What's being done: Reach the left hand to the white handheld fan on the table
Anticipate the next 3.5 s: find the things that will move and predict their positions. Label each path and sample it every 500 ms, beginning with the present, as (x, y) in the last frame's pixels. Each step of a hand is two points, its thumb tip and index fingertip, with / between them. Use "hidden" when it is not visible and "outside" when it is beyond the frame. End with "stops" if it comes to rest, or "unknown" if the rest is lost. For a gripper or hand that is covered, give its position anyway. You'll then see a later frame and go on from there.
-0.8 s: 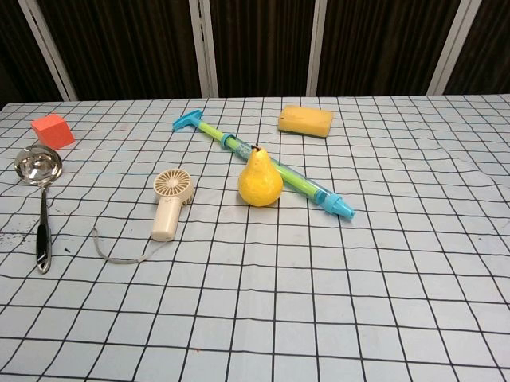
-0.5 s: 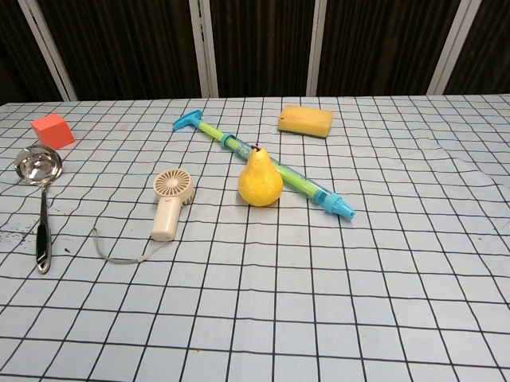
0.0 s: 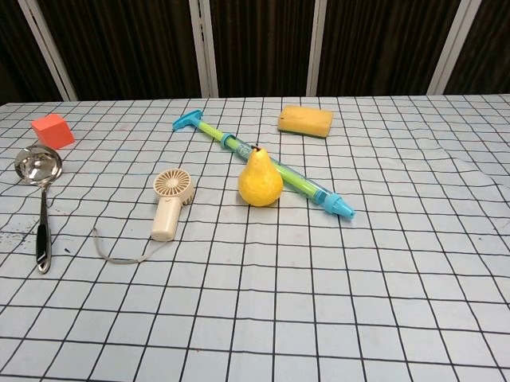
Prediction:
left robot hand: outside (65, 225)/(106, 173) (117, 238)/(153, 191) (126, 240)/(161, 193) (132, 242)/(169, 196) (133, 246)/(169, 198) (134, 246)/(170, 198) (128, 209)/(159, 154)

